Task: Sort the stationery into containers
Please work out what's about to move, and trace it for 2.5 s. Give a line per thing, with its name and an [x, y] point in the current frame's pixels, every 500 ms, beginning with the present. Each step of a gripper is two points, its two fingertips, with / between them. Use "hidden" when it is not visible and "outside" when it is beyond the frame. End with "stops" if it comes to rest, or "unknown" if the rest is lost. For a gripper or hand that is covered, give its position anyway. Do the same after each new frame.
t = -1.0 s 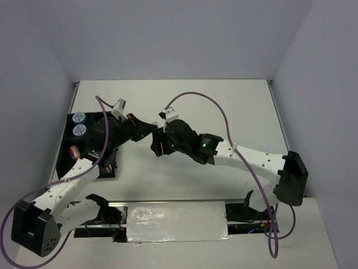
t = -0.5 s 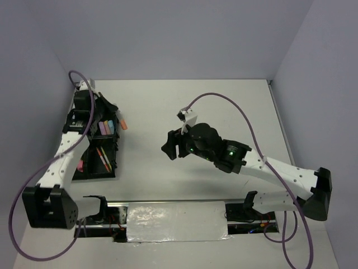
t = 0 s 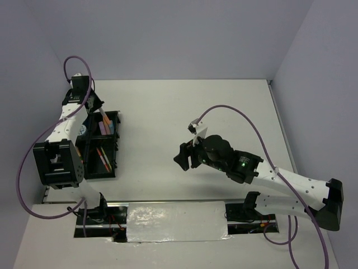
orange highlighter with clear cap: [105, 116] [106, 123] stops
robot's left gripper: [98, 106]/[98, 106] [94, 115]/[103, 110] [84, 111]/[101, 101] [73, 127]/[95, 122] [75, 158]/[97, 154] [69, 159]/[92, 154]
robot's right gripper: [174, 158]/[185, 150] [175, 158]/[186, 150] [183, 155]/[196, 148] [240, 126]/[259, 123] [266, 141]/[285, 138] [266, 144]/[287, 143]

